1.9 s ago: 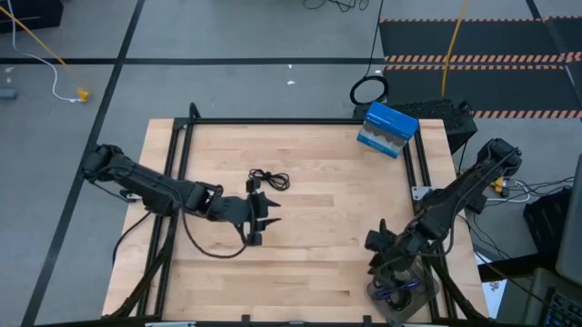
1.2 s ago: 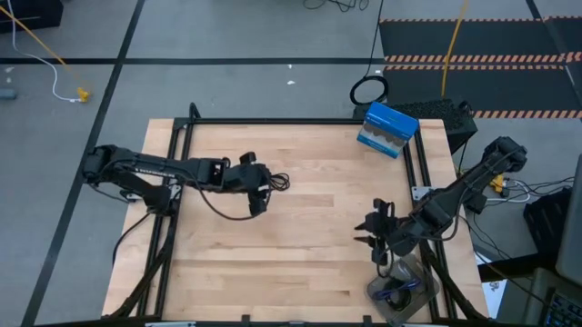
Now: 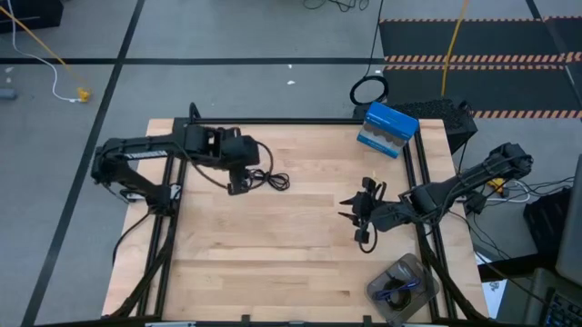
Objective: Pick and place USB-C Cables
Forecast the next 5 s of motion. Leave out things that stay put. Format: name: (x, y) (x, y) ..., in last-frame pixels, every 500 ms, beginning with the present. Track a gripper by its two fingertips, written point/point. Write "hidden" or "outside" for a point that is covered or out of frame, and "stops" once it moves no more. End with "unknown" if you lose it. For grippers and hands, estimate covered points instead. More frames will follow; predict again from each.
coiled black USB-C cable: (269, 179) (269, 179) (269, 179) (269, 179) (269, 181) (272, 181) (274, 180) (284, 191) (307, 190) (313, 187) (316, 187)
robot's left gripper: (247, 158)/(248, 170) (254, 152)/(255, 163) (262, 163)/(261, 173) (260, 166)/(259, 175) (259, 169)/(259, 177) (261, 172)/(261, 180) (260, 178)/(260, 178) (273, 186)/(273, 187) (291, 184)/(291, 185) (297, 183)/(297, 184) (300, 183)/(300, 184)
robot's right gripper: (338, 211)/(339, 203) (338, 211)/(340, 203) (340, 220)/(341, 212) (339, 221)/(340, 212) (339, 221)/(340, 212) (339, 221)/(340, 212) (339, 221)/(340, 212) (336, 219)/(338, 211) (334, 211)/(337, 201) (326, 213)/(330, 198) (328, 213)/(336, 190)

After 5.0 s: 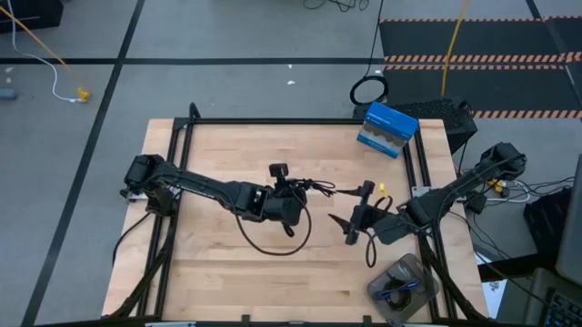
coiled black USB-C cable: (316, 187) (318, 193) (318, 193) (318, 193) (319, 196) (321, 202) (327, 212) (352, 238) (380, 265) (399, 277) (401, 283)
robot's left gripper: (300, 183)/(300, 184) (303, 189)/(303, 190) (303, 190)/(303, 191) (303, 190)/(304, 192) (304, 191)/(306, 200) (304, 194)/(305, 206) (281, 192)/(284, 205) (273, 212)/(275, 225) (272, 223)/(274, 236) stops
robot's right gripper: (328, 213)/(336, 190) (327, 206)/(336, 184) (324, 204)/(330, 189) (324, 200)/(328, 193) (326, 198)/(326, 196) (327, 199)/(327, 197) (336, 208)/(337, 206) (360, 225)/(360, 224) (382, 261)/(382, 260) (403, 265)/(403, 264) (408, 275)/(409, 274)

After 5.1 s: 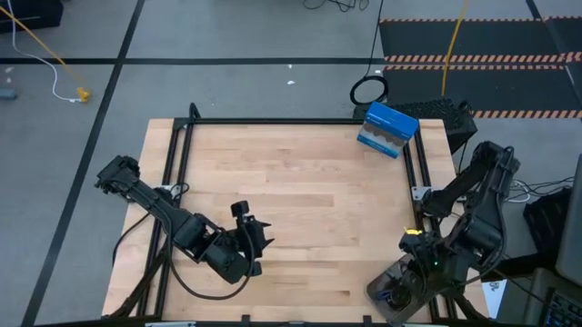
coiled black USB-C cable: (402, 284) (401, 285) (399, 284) (398, 283) (398, 281) (397, 279) (395, 276) stops
robot's left gripper: (271, 225)/(274, 238) (271, 225)/(274, 238) (271, 225)/(274, 238) (271, 225)/(274, 238) (271, 224)/(274, 237) (271, 224)/(274, 237) (272, 223)/(275, 236) (276, 224)/(278, 237) (265, 204)/(268, 218) (251, 182)/(256, 195) (252, 184)/(255, 197)
robot's right gripper: (407, 276)/(408, 275) (403, 279)/(404, 277) (399, 286)/(400, 284) (412, 287)/(417, 280) (420, 279)/(426, 271) (423, 269)/(425, 266) (418, 268)/(421, 264) (404, 265)/(407, 259) (360, 225)/(360, 225) (363, 197)/(363, 197) (350, 209)/(350, 209)

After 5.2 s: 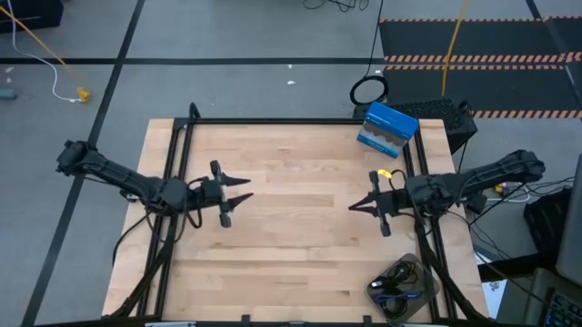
robot's left gripper: (251, 181)/(254, 194) (254, 180)/(256, 190) (255, 183)/(255, 184) (255, 184)/(255, 184) (254, 184)/(255, 184) (254, 185)/(254, 186) (254, 191)/(254, 191) stops
robot's right gripper: (349, 208)/(349, 208) (353, 208)/(353, 208) (352, 204)/(352, 204) (352, 198)/(352, 198) (357, 205)/(357, 205) (362, 207)/(362, 207) (366, 199)/(366, 199) (364, 200)/(364, 200) stops

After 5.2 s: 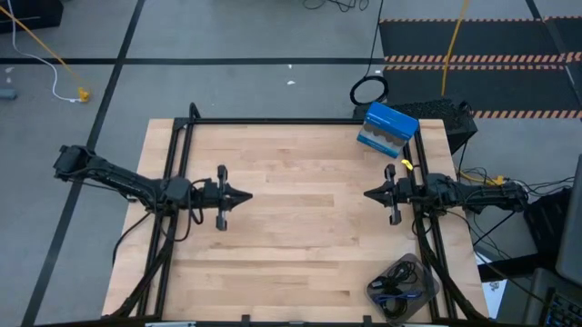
robot's left gripper: (253, 196)/(253, 197) (241, 197)/(240, 197) (236, 200)/(236, 201) (230, 193)/(230, 193) (229, 187)/(229, 188) stops

